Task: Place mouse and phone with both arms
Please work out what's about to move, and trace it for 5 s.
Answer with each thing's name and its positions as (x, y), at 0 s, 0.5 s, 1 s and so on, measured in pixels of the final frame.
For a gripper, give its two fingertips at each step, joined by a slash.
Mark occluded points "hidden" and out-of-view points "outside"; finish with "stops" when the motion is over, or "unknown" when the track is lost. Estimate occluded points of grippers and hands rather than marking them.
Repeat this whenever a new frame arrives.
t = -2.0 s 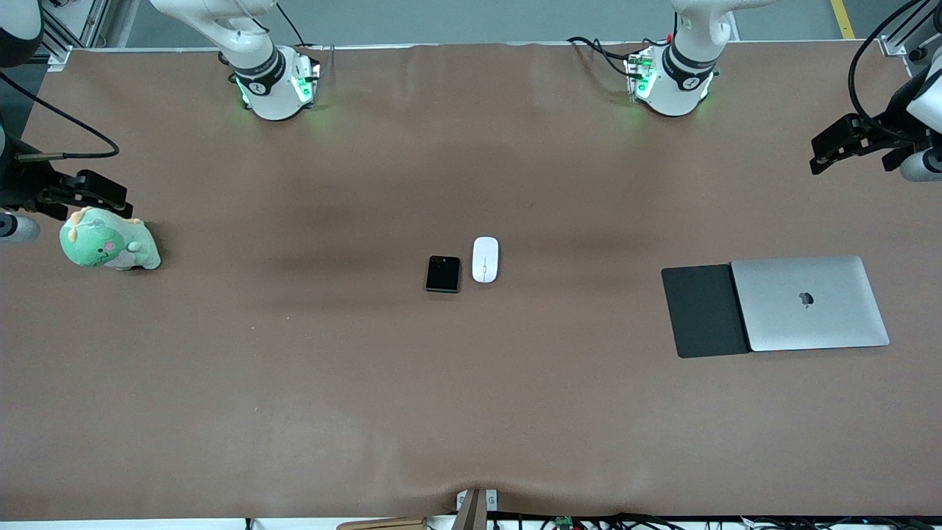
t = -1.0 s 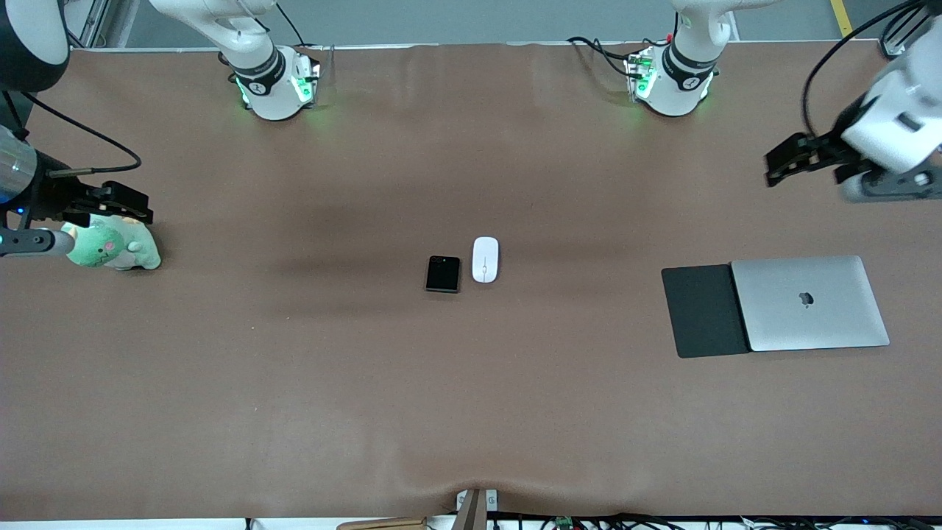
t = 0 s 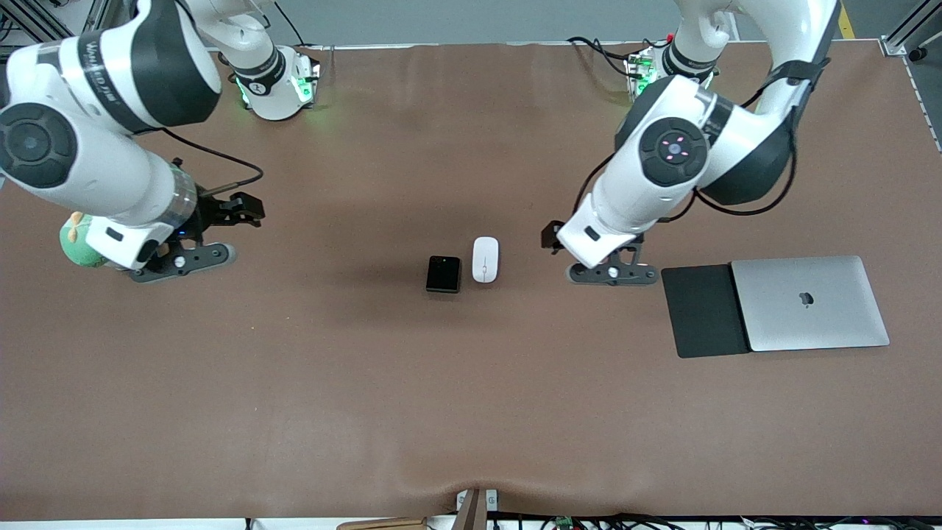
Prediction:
robot's left gripper: (555, 251)/(605, 252) (513, 256)/(558, 260) (475, 250)/(515, 255) (470, 248)/(508, 251) (468, 252)/(501, 251) (467, 251)/(497, 250) (469, 261)/(498, 261) (471, 262)/(494, 263) (493, 283)/(517, 282) (582, 313)/(609, 310) (670, 320)/(696, 317)
robot's right gripper: (204, 235)/(257, 221) (225, 250)/(277, 241) (247, 275)/(296, 274) (275, 288)/(320, 288) (284, 284)/(328, 284) (304, 288)/(346, 286) (326, 285)/(367, 283) (347, 284)/(387, 281) (376, 279)/(415, 281) (411, 279)/(449, 280) (426, 278)/(464, 279)

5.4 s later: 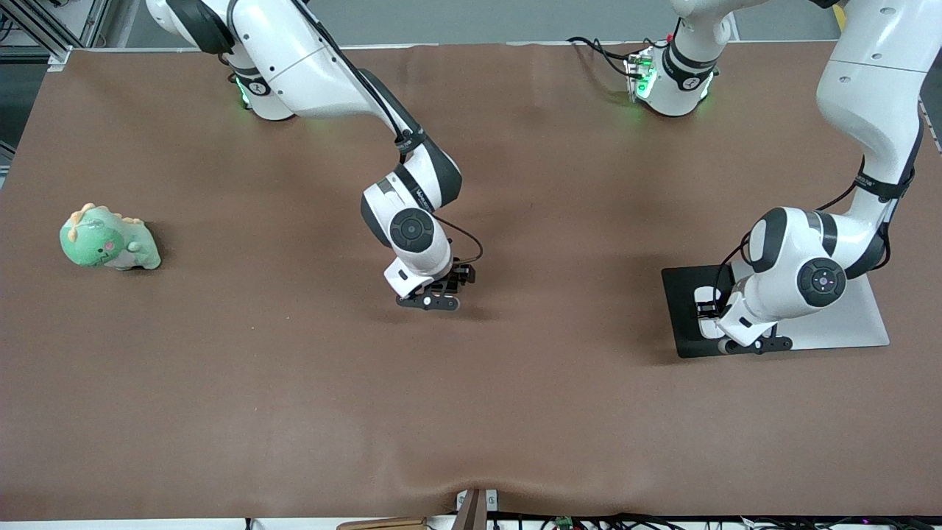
small black phone: (443, 274) (443, 274) (443, 274) (440, 278) (394, 288) (287, 294) (213, 285) (183, 279) stops
robot's left gripper: (696, 315)/(721, 313) (692, 314)/(716, 313) (692, 315)/(720, 313) (704, 322)/(747, 320) (767, 312)/(822, 306) (804, 261)/(869, 252) (804, 219)/(872, 210) (788, 204)/(854, 196) (790, 179)/(856, 174) stops
robot's right gripper: (425, 278)/(462, 280) (426, 275)/(462, 279) (424, 282)/(460, 286) (425, 288)/(455, 292) (371, 299)/(405, 305) (263, 309)/(297, 312) (194, 296)/(226, 298) (165, 292)/(195, 292) (162, 291)/(192, 292) (141, 299)/(179, 299) (120, 305)/(166, 302)

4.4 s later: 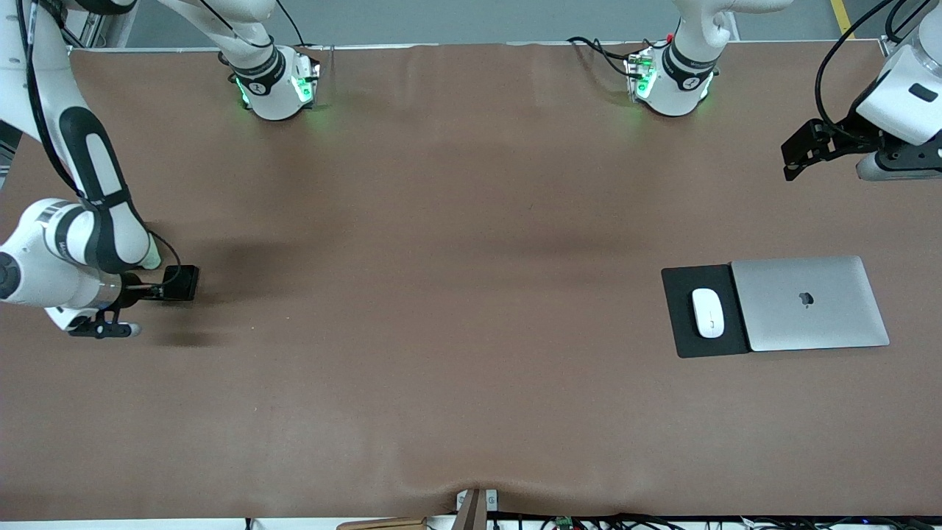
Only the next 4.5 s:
robot's left gripper: (789, 176)/(856, 173) (792, 176)/(859, 174) (800, 182)/(866, 179) (808, 184)/(875, 180) (813, 185)/(879, 182) (821, 185)/(887, 182) stops
robot's right gripper: (145, 295)/(182, 295) (123, 310)/(168, 306) (99, 259)/(147, 256) (88, 205)/(140, 202) (84, 174)/(137, 174) (59, 163)/(114, 165) (57, 177)/(113, 179) (57, 172)/(114, 173) stops

